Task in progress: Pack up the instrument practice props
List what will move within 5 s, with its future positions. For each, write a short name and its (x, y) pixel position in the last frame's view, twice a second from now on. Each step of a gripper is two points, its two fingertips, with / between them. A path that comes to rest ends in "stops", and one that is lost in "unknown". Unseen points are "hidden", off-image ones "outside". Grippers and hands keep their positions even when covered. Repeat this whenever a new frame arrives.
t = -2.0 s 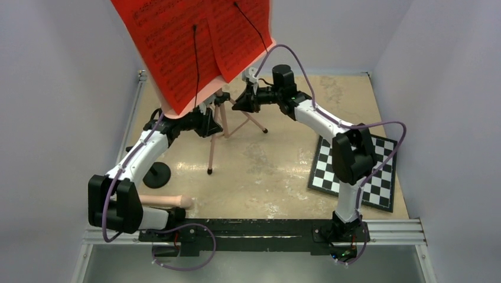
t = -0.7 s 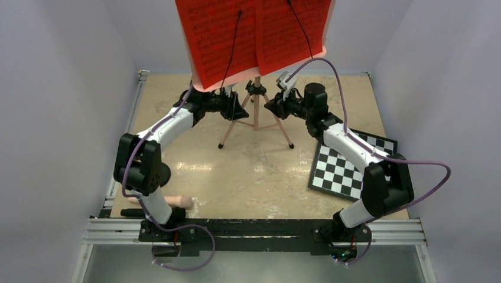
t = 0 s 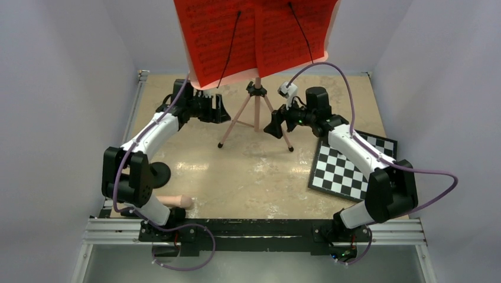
robot's left gripper: (217, 116)/(230, 118) (193, 113)/(208, 116) (156, 101)/(177, 112) (136, 53)/(165, 75) outside/(155, 6) outside outside outside outside outside outside
robot's right gripper: (265, 130)/(277, 116) (286, 147)/(298, 130) (293, 140)/(302, 113) (271, 116)/(274, 89) (241, 86)/(247, 60) (223, 77)/(229, 50) (216, 81)/(221, 54) stops

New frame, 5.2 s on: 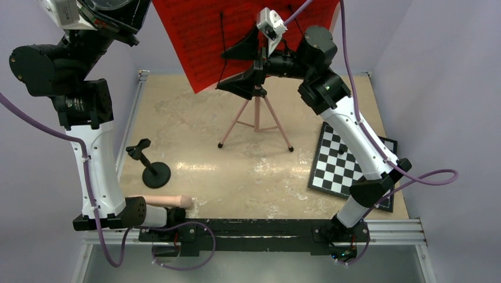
red sheet music page: (208, 37) (188, 31) (111, 34) (119, 60) (146, 77) (165, 88) (169, 109) (166, 113) (165, 120) (169, 120) (171, 125)
robot's left gripper: outside outside outside outside (116, 26)/(116, 26) (141, 60)/(141, 60) (149, 79)/(149, 79) (158, 75)/(158, 75) (165, 86)/(165, 86) (177, 91)/(177, 91) (184, 100)/(184, 100)
robot's right gripper: (217, 85)/(220, 55) (217, 85)/(220, 56) (217, 85)/(220, 56) (229, 91)/(236, 60) (240, 101)/(247, 71) (256, 123)/(263, 90) (256, 125)/(263, 93) (256, 124)/(263, 93) (256, 125)/(264, 94) (257, 126)/(265, 95) (260, 126)/(268, 95)

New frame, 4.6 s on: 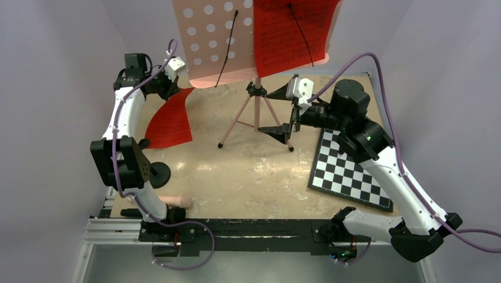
red sheet music page: (170, 120) (173, 127) (177, 132) (176, 124) (179, 125) (185, 129) stops
robot's left gripper: (180, 90)/(180, 90) (183, 101)/(183, 101) (177, 96)/(177, 96) (163, 86)/(163, 86) (171, 86)/(171, 86) (169, 92)/(174, 97) (163, 95)/(172, 105) (194, 130)/(200, 142) (241, 90)/(245, 116) (302, 50)/(314, 74) (304, 45)/(323, 61)
robot's right gripper: (259, 127)/(266, 96) (261, 126)/(269, 94) (262, 124)/(271, 93) (263, 125)/(271, 95) (263, 126)/(271, 95) (262, 125)/(271, 95) (272, 122)/(282, 92) (306, 92)/(325, 63) (310, 47)/(328, 29) (330, 32)/(355, 9) (334, 11)/outside

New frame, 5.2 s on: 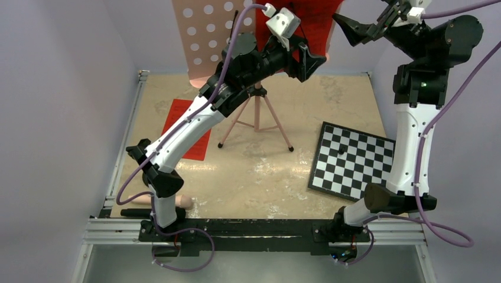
red sheet music page: (295, 32) (310, 26) (309, 25) (326, 10) (338, 5) (353, 37) (327, 103) (309, 139) (304, 148) (301, 141) (299, 133)
robot's left gripper: (309, 41)/(326, 57) (314, 40)/(327, 53) (314, 41)/(326, 55) (313, 44)/(326, 58) (308, 46)/(323, 63) (283, 32)/(303, 55) (240, 69)/(257, 99) (258, 119)/(258, 143) (263, 112)/(261, 143) (279, 111)/(279, 138) (284, 109)/(285, 133)
robot's right gripper: (334, 12)/outside (338, 12)/outside outside outside outside outside (365, 88)/(365, 88) (338, 114)/(338, 113) (333, 119)/(333, 119) (332, 113)/(332, 113) (331, 110)/(332, 109)

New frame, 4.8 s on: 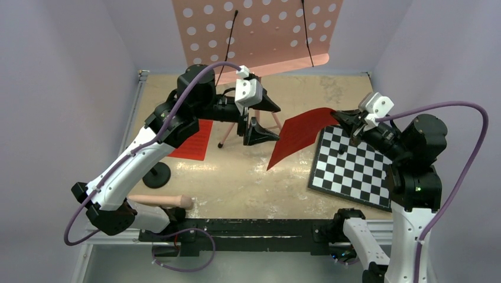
red sheet music page: (300, 134) (297, 131) (263, 142) (222, 157) (198, 154) (190, 136) (186, 123) (184, 121) (184, 123) stops
robot's left gripper: (281, 110)/(281, 136) (288, 116)/(289, 120) (272, 127)/(272, 127) (212, 145)/(212, 145) (195, 129)/(195, 129) (184, 112)/(184, 112) (184, 95)/(184, 95) (186, 97)/(186, 97) (187, 105)/(187, 105) (184, 103)/(184, 103) (179, 97)/(179, 97)
robot's right gripper: (332, 110)/(332, 110) (332, 109)/(332, 109) (317, 130)/(337, 104) (316, 129)/(338, 106) (317, 125)/(338, 103) (318, 129)/(341, 107) (313, 122)/(333, 102) (308, 114)/(326, 96) (305, 116)/(323, 98) stops

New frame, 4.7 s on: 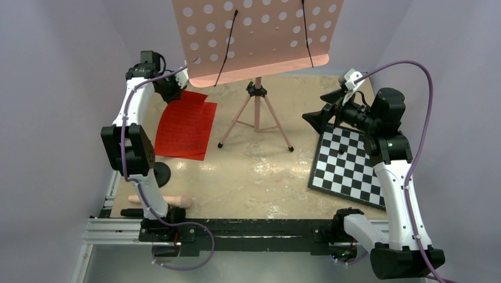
red sheet music page: (181, 123) (180, 127) (180, 130) (182, 134) (182, 134) (185, 131) (185, 130) (187, 134) stops
robot's left gripper: (180, 98)/(180, 98) (186, 107)/(186, 107) (186, 106)/(186, 106) (184, 116)/(184, 116) (186, 122)/(186, 122) (181, 105)/(181, 105) (173, 99)/(177, 103) (166, 98)/(175, 106) (177, 114)/(186, 125) (201, 139)/(205, 145) (214, 158)/(215, 162)
robot's right gripper: (303, 114)/(320, 97) (304, 116)/(321, 98) (304, 117)/(322, 98) (303, 116)/(320, 98) (303, 116)/(319, 99) (302, 116)/(319, 99) (302, 116)/(319, 99) (302, 116)/(319, 99) (300, 117)/(316, 100) (298, 122)/(312, 101) (298, 124)/(311, 102)

